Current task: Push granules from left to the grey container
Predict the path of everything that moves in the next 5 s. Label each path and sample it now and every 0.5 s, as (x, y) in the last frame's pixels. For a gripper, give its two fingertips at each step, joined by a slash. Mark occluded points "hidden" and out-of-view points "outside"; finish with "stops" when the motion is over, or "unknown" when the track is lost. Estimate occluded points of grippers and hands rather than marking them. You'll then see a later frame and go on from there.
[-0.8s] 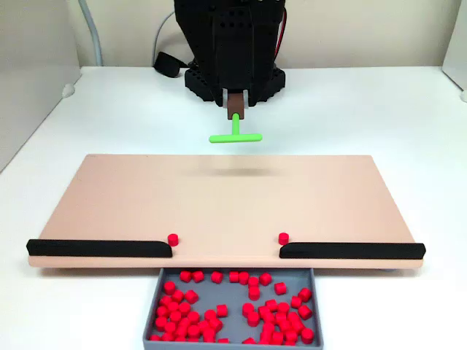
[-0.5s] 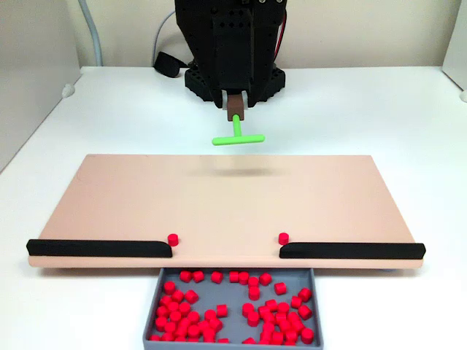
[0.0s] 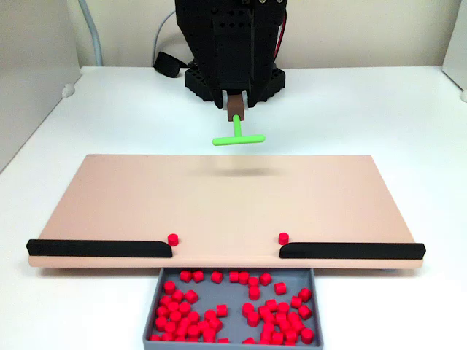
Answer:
green T-shaped pusher with brown handle: (236, 122) (236, 122) (236, 122) (249, 121) (261, 121) (268, 133) (286, 163) (318, 182) (340, 190) (349, 205) (340, 215)
black robot gripper: (222, 106)/(248, 106) (222, 106)/(248, 106) (222, 106)/(248, 106) (235, 106)/(261, 106) (249, 106)/(274, 106) (269, 114)/(291, 121) (302, 141)/(319, 157) (341, 161)/(355, 180) (365, 169)/(379, 189) (377, 184)/(390, 206) (369, 195)/(382, 217)

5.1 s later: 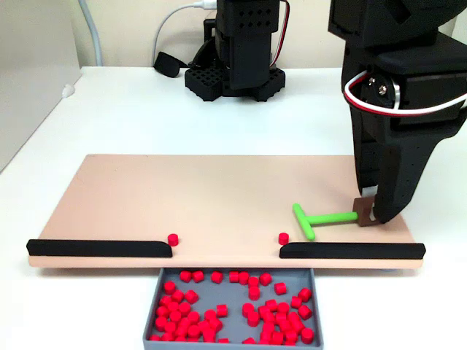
green T-shaped pusher with brown handle: (338, 217) (328, 220) (318, 223) (306, 226) (293, 228) (283, 231) (274, 236) (257, 223) (252, 156) (247, 86) (251, 78)
small red cylindrical granule: (284, 238) (284, 238) (278, 239) (267, 241) (256, 244) (247, 247) (241, 280) (238, 331) (242, 338) stops
black robot gripper: (367, 197)/(379, 219) (358, 200)/(370, 224) (347, 203)/(359, 227) (336, 204)/(348, 228) (321, 204)/(335, 227) (307, 203)/(324, 225) (293, 205)/(314, 225) (273, 193)/(297, 210) (258, 132)/(284, 142) (238, 72)/(263, 73) (235, 66)/(260, 65)

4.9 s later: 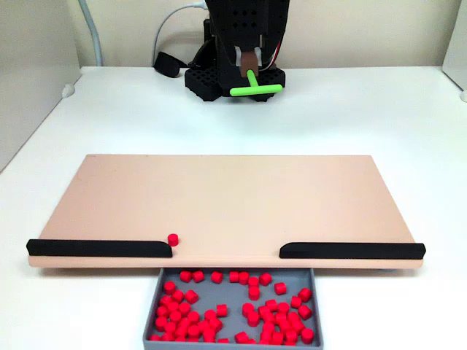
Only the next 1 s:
green T-shaped pusher with brown handle: (252, 77) (245, 82) (242, 84)
black robot gripper: (236, 65)/(261, 64) (231, 70)/(257, 69) (229, 72)/(254, 72)

